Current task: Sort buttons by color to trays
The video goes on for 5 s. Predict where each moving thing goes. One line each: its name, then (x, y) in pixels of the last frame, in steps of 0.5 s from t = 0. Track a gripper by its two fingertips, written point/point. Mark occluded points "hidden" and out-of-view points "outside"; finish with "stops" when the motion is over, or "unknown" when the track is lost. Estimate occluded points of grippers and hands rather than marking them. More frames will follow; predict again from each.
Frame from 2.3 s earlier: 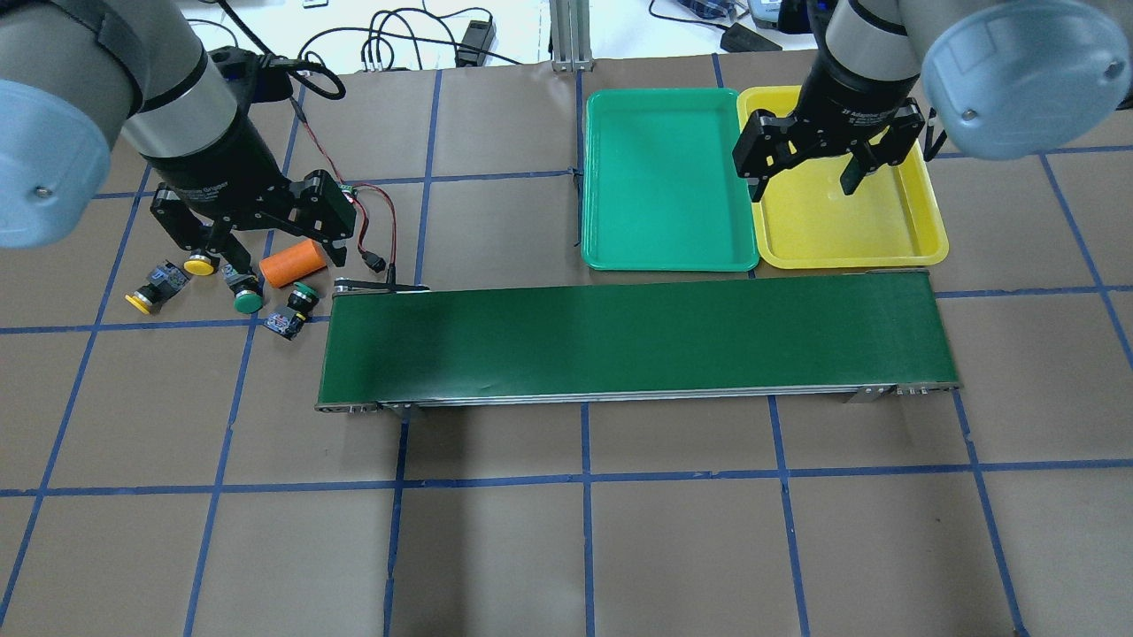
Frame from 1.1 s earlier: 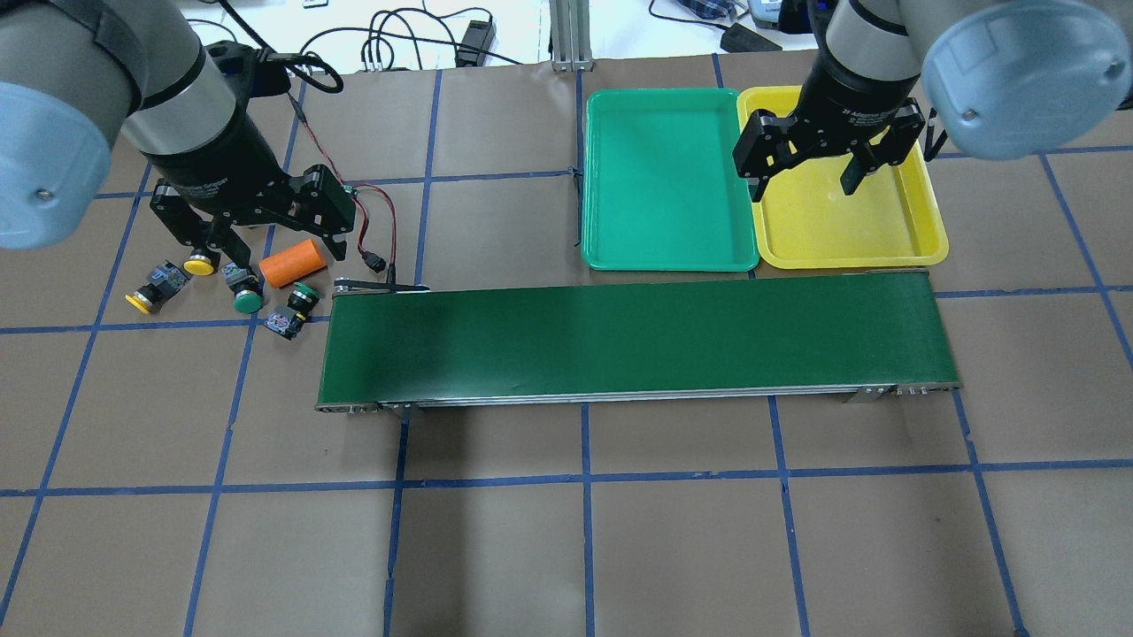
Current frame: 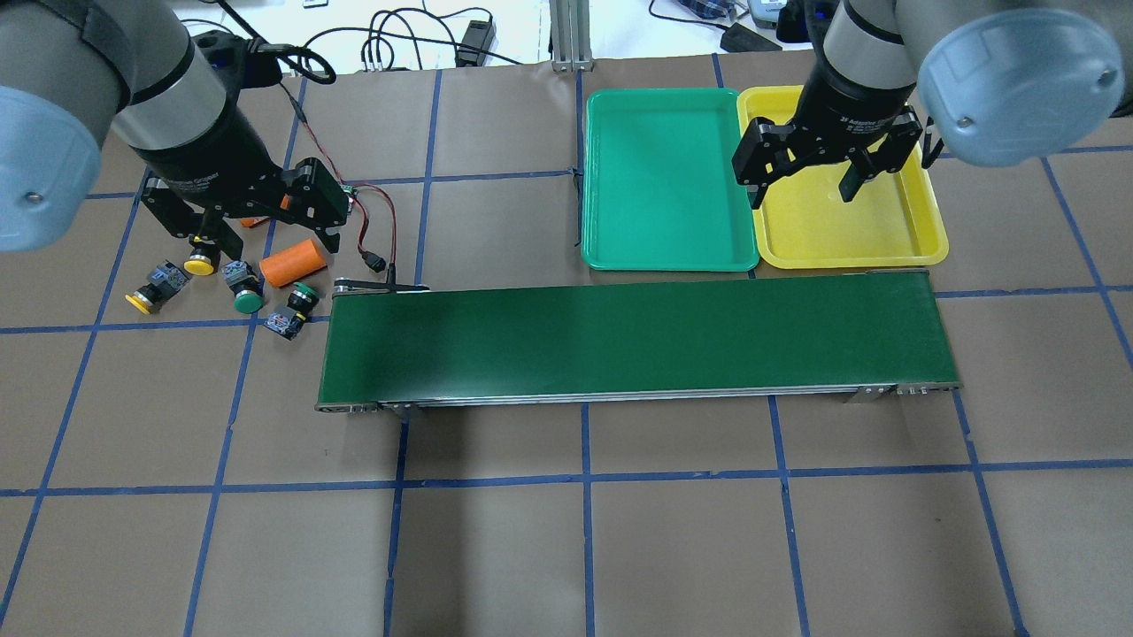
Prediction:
robot's left gripper: (245, 253)/(333, 246) (223, 248)/(310, 238) (185, 224)/(263, 206) (205, 205)/(270, 186) (222, 183)/(280, 166) (235, 192)/(290, 175) (229, 193)/(286, 177) (231, 196)/(287, 180) stops

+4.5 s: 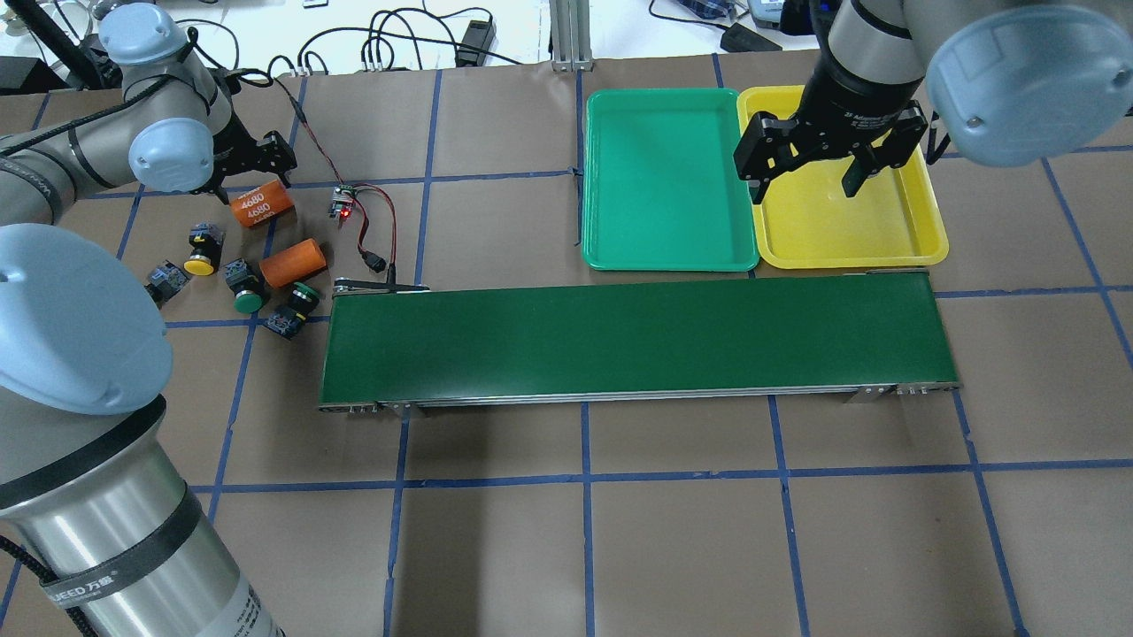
orange cylinder marked 4680: (262, 205) (258, 205) (253, 205) (253, 205) (263, 186) (297, 230) (337, 293) (348, 320) (357, 331) (365, 333) (375, 334)
robot's left gripper: (229, 199)/(286, 184) (227, 202)/(283, 187) (221, 209)/(276, 193) (228, 214)/(280, 199) (234, 195)/(288, 184) (287, 219)/(346, 214) (309, 294)/(369, 293) (320, 325)/(380, 327) (327, 334)/(386, 336) (321, 327)/(385, 329) (256, 256)/(325, 252)

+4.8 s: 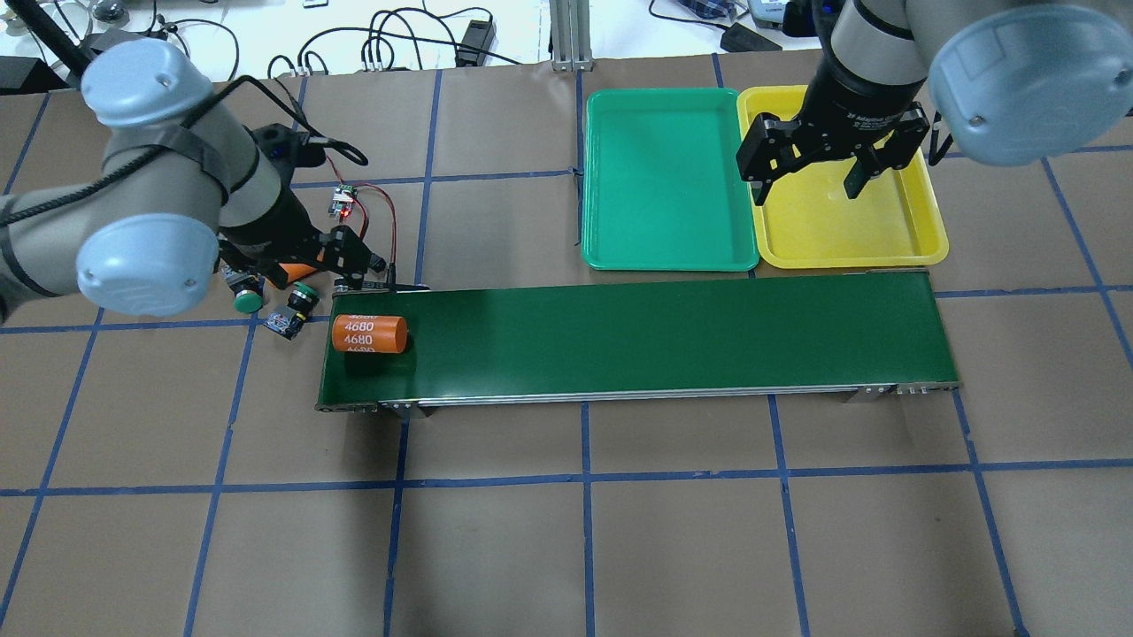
orange cylinder marked 4680: (370, 334) (383, 334) (395, 334) (407, 333) (420, 333) (433, 333) (445, 333) (458, 333) (470, 333) (483, 333) (495, 333)
plain orange cylinder: (292, 264) (292, 264) (292, 264) (292, 264) (292, 264) (292, 264) (295, 263) (295, 253) (318, 264) (336, 291) (354, 317)
robot's left gripper: (290, 286)/(358, 287) (224, 225)/(291, 216) (245, 235)/(304, 215) (261, 255)/(318, 233) (258, 261)/(314, 241) (260, 268)/(316, 248) (269, 268)/(322, 250) (258, 251)/(314, 236) (294, 263)/(357, 259) (330, 311)/(391, 316) (337, 328)/(397, 333)

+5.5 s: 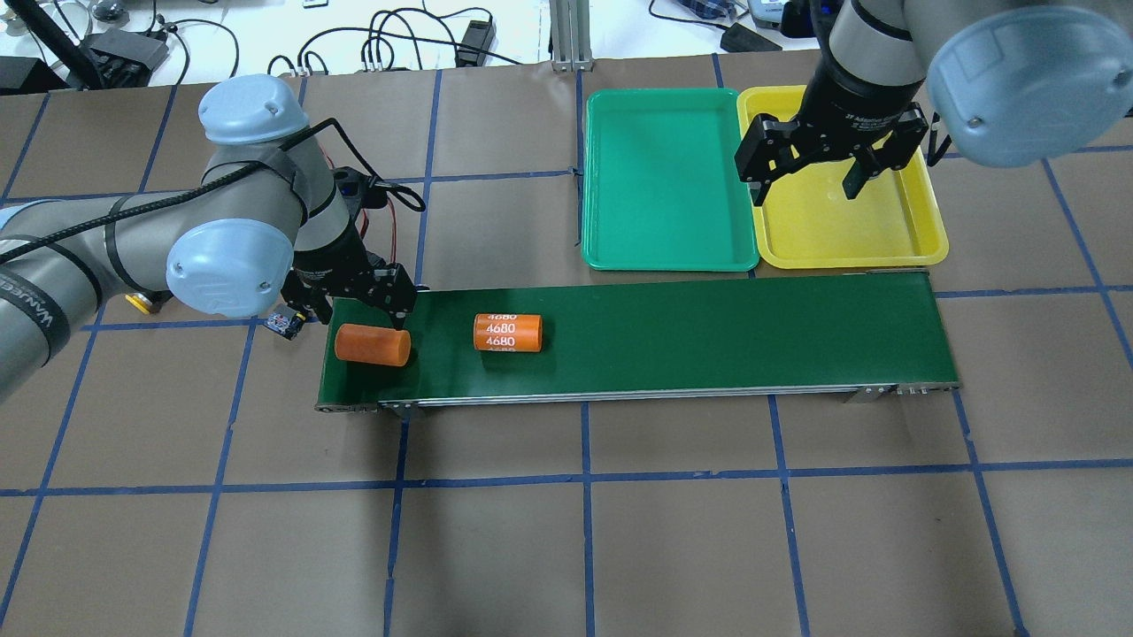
orange cylinder marked 4680: (508, 333) (521, 333) (533, 333) (544, 333) (556, 331) (570, 331) (582, 331) (595, 331) (609, 330) (622, 329) (635, 329)
plain orange cylinder: (372, 345) (387, 337) (402, 327) (413, 329) (425, 330) (438, 330) (449, 329) (461, 329) (474, 328) (488, 327) (500, 327)
green push button: (292, 311) (292, 311) (292, 311) (292, 311) (292, 311) (292, 311) (291, 310) (275, 289) (294, 284) (336, 292) (354, 319)
robot's left gripper: (332, 320)/(398, 325) (289, 289)/(356, 292) (240, 268)/(298, 282) (250, 271)/(299, 289) (265, 285)/(302, 299) (273, 299)/(310, 312) (283, 306)/(312, 317) (274, 286)/(296, 293) (264, 272)/(290, 276) (325, 288)/(354, 289) (346, 321)/(375, 323)

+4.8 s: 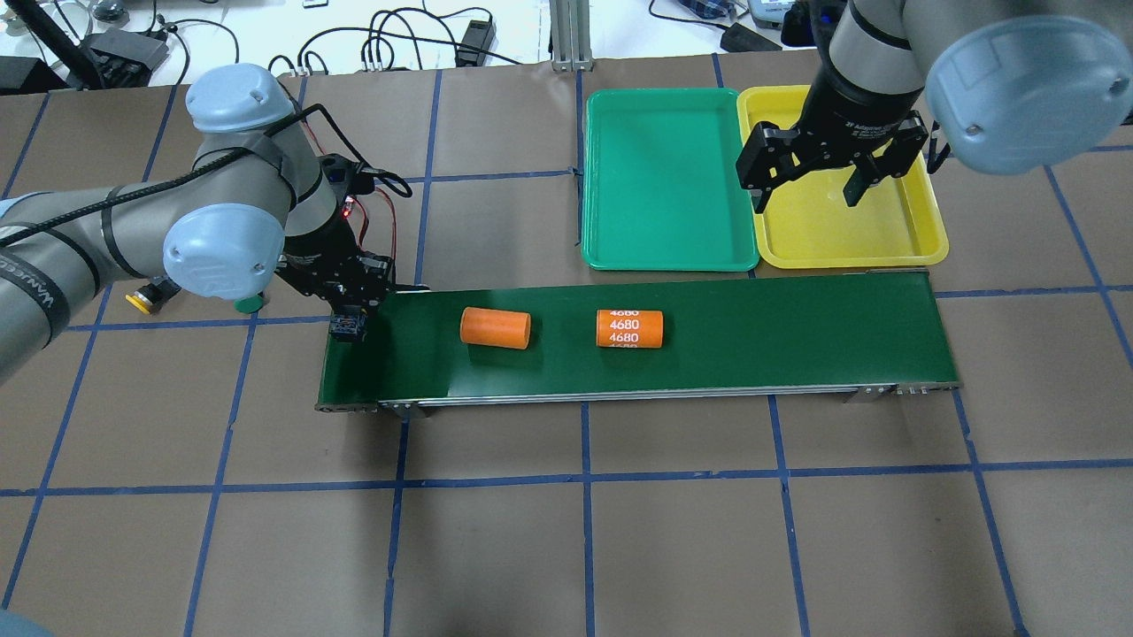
orange cylinder marked 4680: (630, 329) (643, 329) (656, 328) (669, 328) (681, 330) (694, 331) (707, 329) (720, 329) (732, 328) (746, 327) (760, 327)
plain orange cylinder: (496, 327) (508, 327) (520, 332) (531, 334) (544, 334) (557, 334) (569, 333) (582, 333) (594, 333) (608, 331) (621, 331)
green push button: (351, 311) (358, 332) (370, 334) (383, 336) (395, 336) (408, 336) (420, 336) (433, 335) (445, 334) (458, 333) (470, 331)
green push button: (244, 287) hidden hidden (244, 287) (244, 287) (244, 287) (244, 287) (250, 283) (252, 272) (290, 274) (334, 308)
robot's left gripper: (345, 311)/(373, 313) (346, 329)/(376, 332) (324, 312)/(385, 317) (239, 261)/(306, 259) (201, 264)/(265, 256) (210, 276)/(270, 264) (224, 289)/(281, 277) (241, 294)/(281, 286) (244, 280)/(273, 275) (282, 278)/(312, 279) (327, 311)/(356, 317)

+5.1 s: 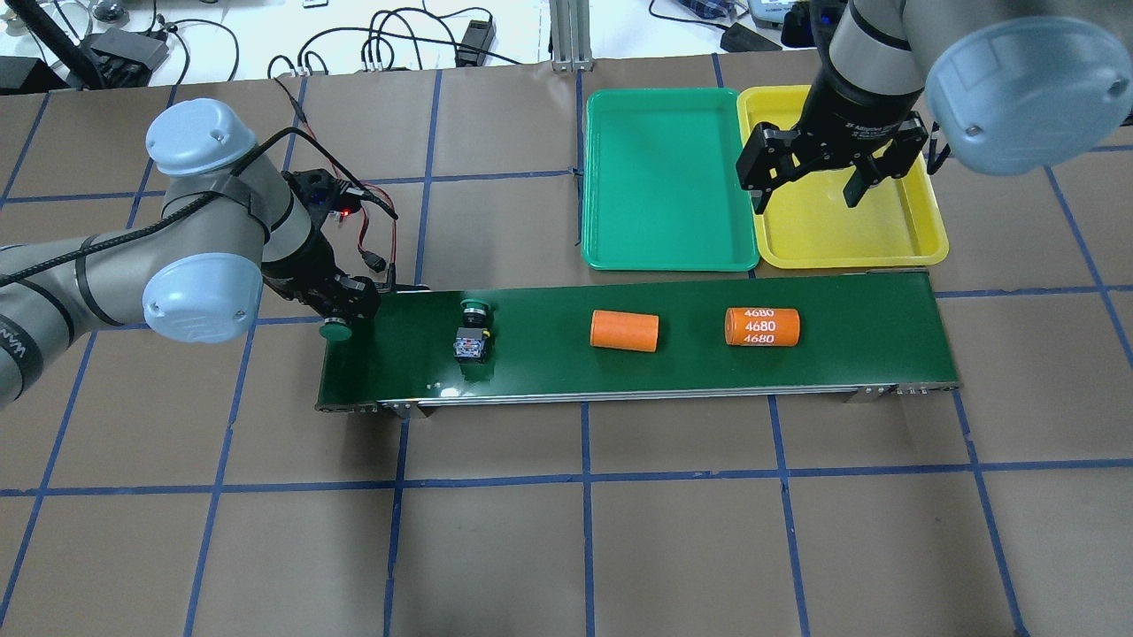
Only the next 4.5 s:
orange cylinder marked 4680: (763, 327) (776, 327) (789, 326) (804, 326) (818, 326) (832, 324) (847, 324) (862, 323) (876, 322) (891, 321)
plain orange cylinder: (623, 331) (637, 331) (651, 330) (666, 329) (680, 329) (694, 329) (707, 329) (722, 328) (736, 327) (751, 326)
green push button: (473, 331) (486, 331) (500, 331) (514, 331) (526, 331) (540, 329) (553, 329) (567, 328) (581, 327) (595, 327)
green push button: (342, 315) (352, 329) (365, 333) (379, 331) (394, 329) (408, 329) (420, 329) (435, 327) (447, 327) (461, 327)
yellow push button: hidden hidden hidden (204, 250) (204, 250) (204, 250) (204, 250) (205, 247) (224, 254) (271, 282)
robot's left gripper: (332, 315)/(361, 321) (344, 327)/(372, 336) (325, 315)/(381, 333) (230, 256)/(293, 265) (173, 219)/(234, 221) (167, 224)/(224, 223) (181, 237)/(234, 236) (204, 248)/(230, 247) (208, 244)/(228, 243) (265, 264)/(287, 264)

